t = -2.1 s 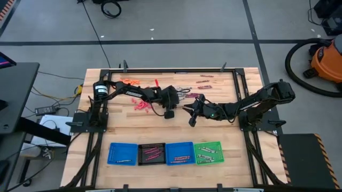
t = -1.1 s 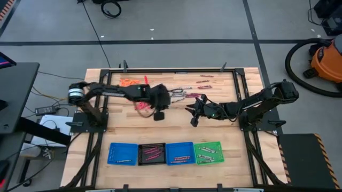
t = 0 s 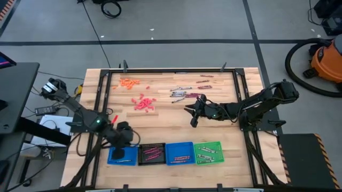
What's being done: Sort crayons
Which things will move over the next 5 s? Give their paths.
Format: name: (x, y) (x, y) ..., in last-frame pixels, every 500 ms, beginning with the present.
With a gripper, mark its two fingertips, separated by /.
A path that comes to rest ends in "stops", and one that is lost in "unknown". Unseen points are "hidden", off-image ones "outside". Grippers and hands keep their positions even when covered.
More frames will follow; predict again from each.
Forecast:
light blue crayon: (127, 146) (123, 151) (124, 151) (124, 153) hidden (126, 148) stops
robot's left gripper: (130, 145)/(130, 146) (123, 151)/(123, 151) (124, 152)/(124, 153) (125, 153)/(125, 157) (138, 142)/(137, 146) (155, 122)/(155, 125) (162, 107)/(163, 109) (173, 101)/(174, 104) (178, 100)/(179, 102) (177, 102)/(177, 104) (177, 104)/(177, 104)

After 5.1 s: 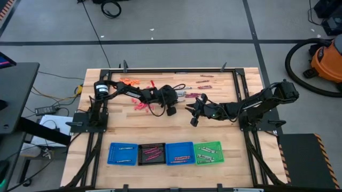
light blue crayon: (178, 101) (173, 102) (162, 103) hidden hidden (125, 153) (125, 156) stops
robot's left gripper: (177, 103)/(177, 104) (172, 101)/(172, 102) (161, 103)/(161, 103) (140, 125)/(140, 125) (127, 147)/(127, 148) (123, 154)/(123, 155) (123, 153)/(123, 156) (136, 146)/(136, 149) (153, 127)/(153, 128) (165, 112)/(165, 113) (175, 102)/(175, 104)

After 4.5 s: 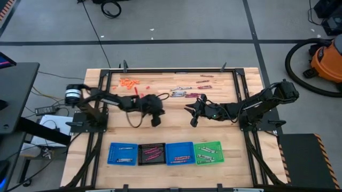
light blue crayon: (177, 96) (177, 96) (177, 96) (177, 96) (177, 97) (176, 99) (173, 102) (165, 110) (145, 131) (125, 148) (124, 153)
robot's left gripper: (165, 112)/(165, 113) (175, 102)/(175, 104) (176, 96)/(177, 97) (176, 94)/(176, 96) (175, 99)/(175, 101) (174, 102)/(174, 102) (173, 100)/(173, 100) (165, 110)/(165, 110) (145, 131)/(145, 132) (126, 150)/(126, 150) (123, 155)/(123, 155)

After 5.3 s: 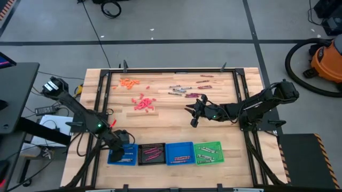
robot's left gripper: (124, 154)/(124, 154) (123, 154)/(123, 157) (132, 154)/(131, 158) (154, 136)/(153, 140) (173, 106)/(173, 109) (174, 95)/(175, 99) (173, 93)/(173, 96) (172, 91)/(173, 95) (174, 91)/(174, 94) (172, 95)/(173, 98) (170, 104)/(170, 108)

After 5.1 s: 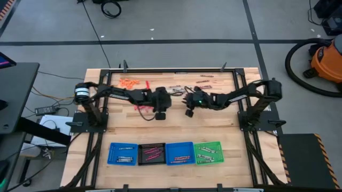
light blue crayon: (175, 94) (175, 94) (176, 94) (175, 98) (174, 101) (170, 107) (169, 108) (167, 109) (160, 115) (140, 134) (126, 148)
robot's left gripper: (169, 103)/(169, 107) (160, 101)/(160, 105) (157, 102)/(157, 106) (156, 103)/(157, 107) (156, 105)/(157, 110) (161, 104)/(162, 110) (165, 104)/(166, 111) (166, 106)/(166, 109) (160, 112)/(160, 113) (140, 133)/(140, 134) (121, 149)/(121, 150)
robot's right gripper: (182, 102)/(183, 99) (174, 95)/(175, 93) (176, 96)/(177, 94) (177, 98)/(178, 98) (176, 99)/(176, 99) (172, 106)/(172, 106) (169, 107)/(169, 107) (168, 108)/(168, 108) (173, 106)/(173, 104) (176, 110)/(177, 108) (175, 110)/(175, 109)

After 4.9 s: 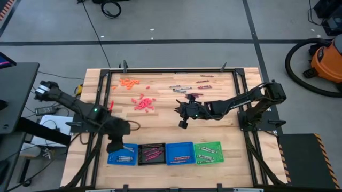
light blue crayon: (126, 148) (125, 149) (126, 154) stops
magenta crayon: (192, 97) (192, 97) (192, 97) (192, 97) (192, 97) (192, 97) (192, 98) (191, 101) (190, 104) (187, 107) (179, 112)
robot's left gripper: (123, 148)/(123, 149) (119, 149)/(120, 150) (124, 154)/(125, 155) (123, 155)/(124, 158) (130, 155)/(130, 159) (140, 143)/(139, 147) (144, 134)/(144, 138) (145, 131)/(145, 135) (145, 132)/(145, 136) (155, 122)/(156, 127) (164, 115)/(165, 123)
robot's right gripper: (175, 110)/(175, 109) (174, 111)/(175, 109) (174, 113)/(174, 111) (174, 113)/(174, 111) (179, 106)/(179, 105) (187, 98)/(187, 97) (191, 99)/(192, 96) (191, 105)/(192, 102) (191, 104)/(191, 104) (187, 106)/(187, 106) (177, 113)/(177, 113)

